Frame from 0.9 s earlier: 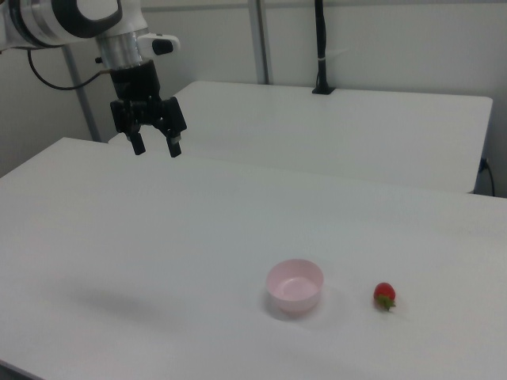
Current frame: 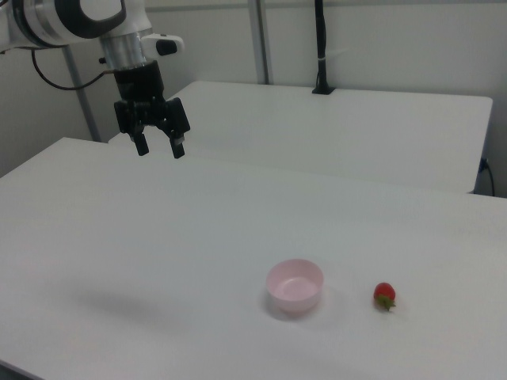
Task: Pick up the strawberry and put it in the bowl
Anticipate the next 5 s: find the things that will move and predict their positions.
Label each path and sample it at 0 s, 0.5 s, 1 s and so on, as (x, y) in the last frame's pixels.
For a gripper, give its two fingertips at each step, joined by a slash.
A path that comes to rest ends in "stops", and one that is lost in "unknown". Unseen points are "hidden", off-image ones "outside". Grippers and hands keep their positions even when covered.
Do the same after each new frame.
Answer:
red strawberry: (384, 295) (384, 295) (384, 295) (384, 295) (384, 295) (383, 295) (382, 295) (377, 285) (368, 263) (344, 258) (314, 260)
gripper: (180, 157)/(147, 155) (207, 165)/(170, 163) (283, 202)/(243, 197) (346, 240)/(303, 233) (384, 270)/(341, 262) (399, 293)/(362, 285) (401, 305)/(372, 298) (393, 300)/(373, 295) (382, 269)/(362, 264) (355, 264)/(336, 260) (326, 266)/(306, 262)

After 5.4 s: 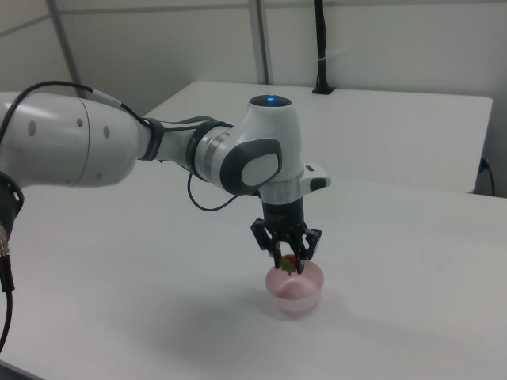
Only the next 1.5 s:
red strawberry: (289, 263) (291, 271) (292, 279) (293, 286)
gripper: (302, 271)/(282, 267) (285, 241)/(245, 234) (223, 189)/(187, 184) (178, 159)/(144, 154)

